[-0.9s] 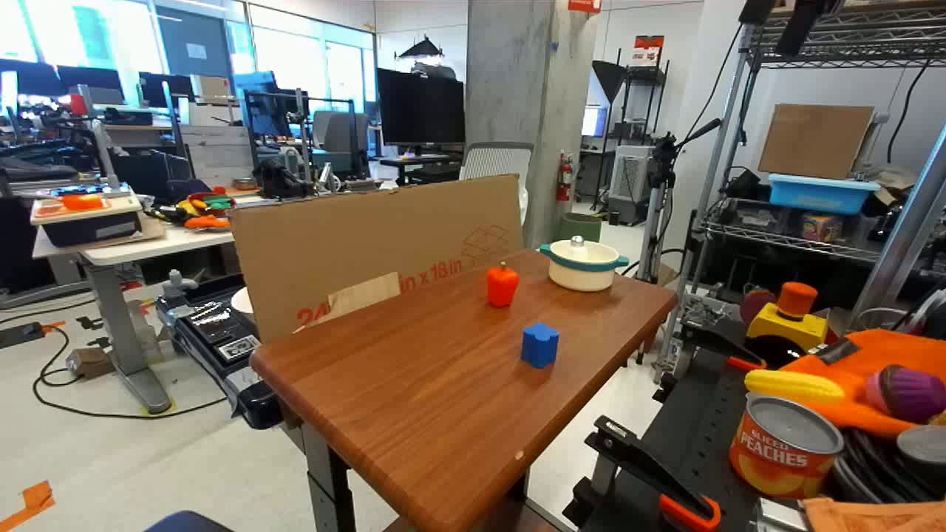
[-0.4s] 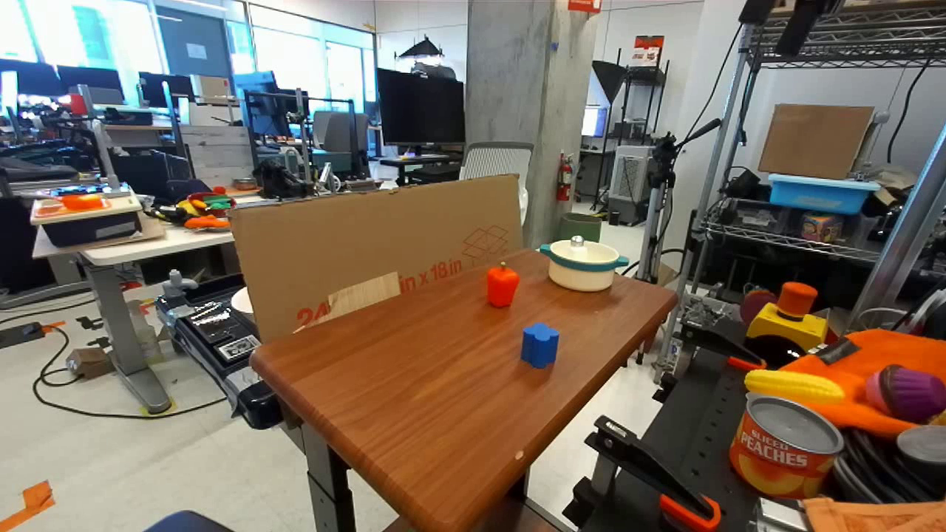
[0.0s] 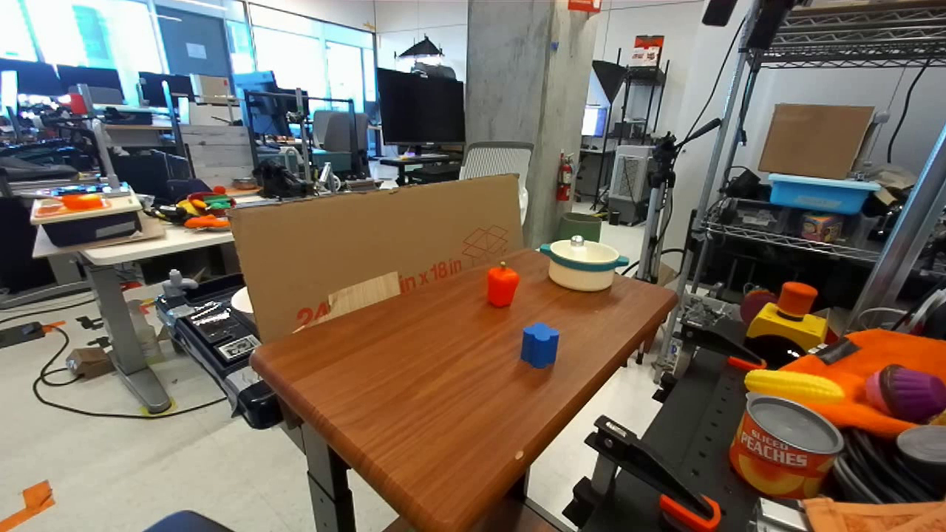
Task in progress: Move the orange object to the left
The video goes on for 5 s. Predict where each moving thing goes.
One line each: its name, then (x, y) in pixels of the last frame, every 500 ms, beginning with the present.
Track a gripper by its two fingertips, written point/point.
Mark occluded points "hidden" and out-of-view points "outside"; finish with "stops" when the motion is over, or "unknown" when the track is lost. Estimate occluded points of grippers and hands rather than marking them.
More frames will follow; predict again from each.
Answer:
orange toy bell pepper: (503, 285) (503, 285) (503, 285) (503, 285) (503, 285) (503, 285) (503, 280) (495, 269) (424, 232) (389, 276) (407, 317)
black two-finger gripper: (712, 24)/(757, 47) (590, 81)/(654, 87) (526, 158)/(590, 157) (486, 204)/(549, 197) (478, 245)/(538, 233) (481, 274)/(536, 259) (488, 284)/(527, 271) (484, 283)/(512, 273) (410, 247)/(443, 240) (374, 294)/(412, 285) (393, 336)/(431, 323)

